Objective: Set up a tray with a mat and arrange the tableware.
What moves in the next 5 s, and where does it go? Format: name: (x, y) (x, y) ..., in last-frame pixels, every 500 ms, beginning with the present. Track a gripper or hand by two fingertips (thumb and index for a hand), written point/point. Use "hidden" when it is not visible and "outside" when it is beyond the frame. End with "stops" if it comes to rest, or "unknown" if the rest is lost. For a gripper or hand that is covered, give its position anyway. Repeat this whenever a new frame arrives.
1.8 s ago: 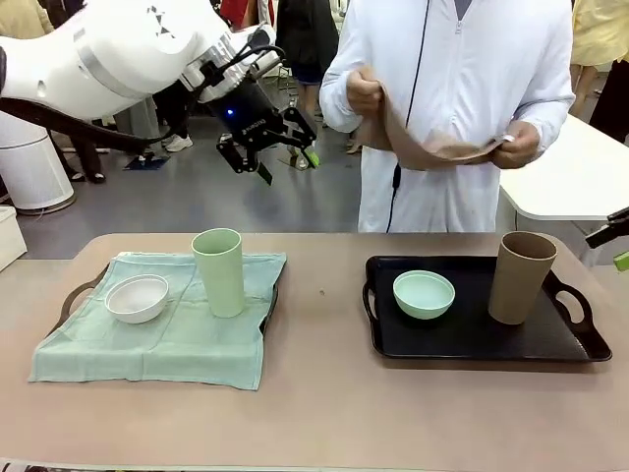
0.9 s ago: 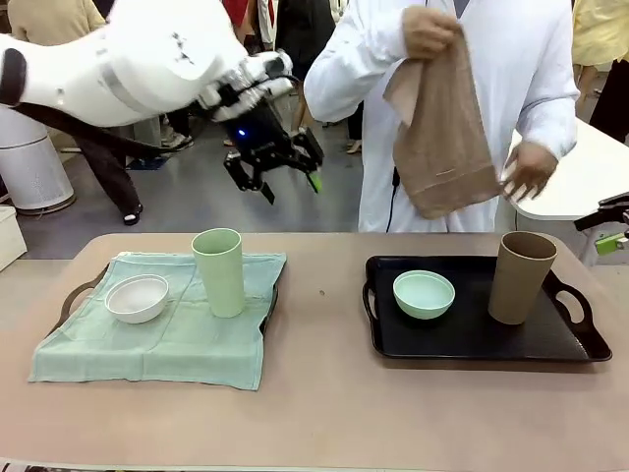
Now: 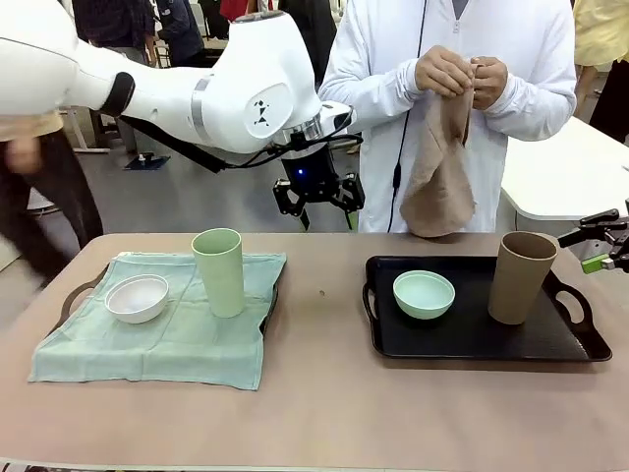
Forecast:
mint green bowl: (424, 294) (424, 294) (424, 294) (424, 294) (424, 294) (424, 294) (424, 294) (419, 287) (421, 272) (448, 211) (448, 209)
tall brown cup: (520, 277) (520, 277) (520, 277) (520, 278) (520, 279) (520, 279) (514, 276) (514, 276) (530, 262) (587, 193) (592, 194)
tan cloth mat: (441, 157) (442, 141) (448, 130) (447, 129) (444, 131) (445, 131) (456, 135) (456, 138) (455, 126) (460, 195) (474, 275)
hand on the left: (469, 69)/(473, 79) (453, 57)/(459, 56) (383, 49)/(387, 52) (401, 44)/(405, 47) (440, 40)/(445, 42) (458, 48)/(464, 52) (402, 83)/(409, 88) (364, 63)/(369, 69) (361, 47)/(366, 53) (363, 147)/(361, 155) (380, 294)/(380, 310)
hand on the right: (473, 61)/(472, 71) (485, 59)/(480, 65) (547, 53)/(542, 62) (529, 49)/(523, 58) (492, 45)/(485, 54) (476, 41)/(468, 49) (537, 46)/(527, 54) (555, 48)/(546, 60) (560, 40)/(551, 50) (569, 142)/(570, 154) (582, 293)/(599, 306)
robot's left gripper: (352, 226)/(309, 228) (356, 228)/(313, 230) (389, 258)/(347, 260) (394, 266)/(352, 267) (402, 275)/(361, 276) (406, 289)/(373, 289) (401, 289)/(381, 289) (394, 287)/(390, 287) (392, 282)/(390, 282) (413, 219)/(410, 219) (416, 209)/(414, 210)
robot's right gripper: (561, 245)/(582, 268) (555, 252)/(577, 273) (531, 262)/(552, 283) (513, 270)/(536, 291) (509, 276)/(532, 297) (503, 283)/(520, 300) (498, 285)/(513, 299) (501, 289)/(507, 295) (505, 277)/(524, 296) (557, 204)/(583, 230) (567, 199)/(596, 228)

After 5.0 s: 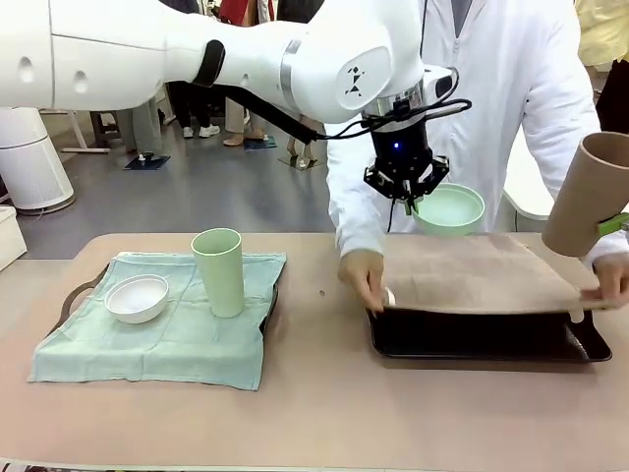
mint green bowl: (448, 209) (450, 209) (450, 209) (450, 209) (450, 209) (449, 209) (435, 248) (431, 271) (427, 288) stops
tall brown cup: (592, 194) (591, 193) (591, 193) (591, 193) (591, 193) (591, 193) (573, 230) (558, 257) (542, 281) (536, 285) (536, 284)
tan cloth mat: (474, 275) (489, 315) (491, 325) stops
hand on the left: (380, 294)/(380, 310) (384, 339)/(388, 360) (360, 272)/(364, 292) (368, 214)/(372, 229) (378, 177)/(381, 186) (352, 224)/(349, 233) (339, 233)/(335, 243) (346, 232)/(341, 243) (353, 230)/(348, 242) stops
hand on the right: (582, 293)/(599, 306) (610, 346)/(611, 355) (611, 296)/(624, 304) (542, 225)/(545, 232) (486, 172)/(483, 179) (481, 219)/(484, 230) (480, 232)/(485, 243) (485, 230)/(490, 241) stops
robot's left gripper: (416, 209)/(414, 210) (417, 211)/(414, 211) (417, 210)/(415, 210) (417, 210)/(415, 210) (417, 210)/(415, 210) (417, 210)/(415, 210) (406, 244)/(404, 244) (403, 274)/(401, 274) (397, 292)/(395, 292) (416, 288)/(389, 288) (413, 292)/(390, 291)
robot's right gripper: (567, 199)/(596, 228) (566, 199)/(595, 228) (566, 199)/(595, 228) (566, 199)/(595, 228) (566, 199)/(595, 228) (566, 199)/(595, 228) (549, 229)/(577, 257) (529, 266)/(556, 293) (520, 288)/(547, 314) stops

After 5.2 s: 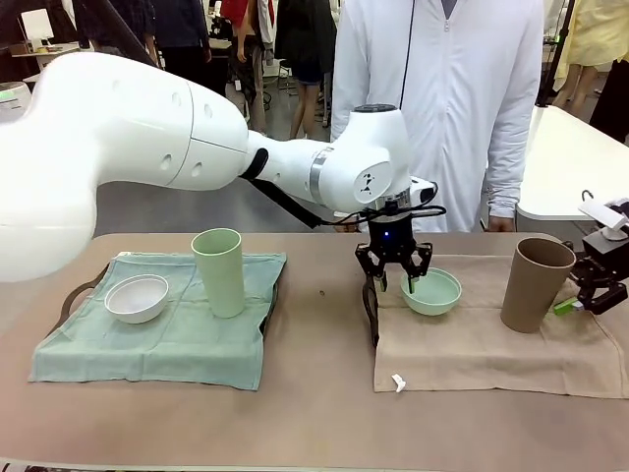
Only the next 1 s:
robot's left gripper: (414, 289)/(384, 288) (398, 277)/(366, 276) (359, 242)/(323, 235)
robot's right gripper: (528, 281)/(556, 311) (581, 281)/(611, 308) outside

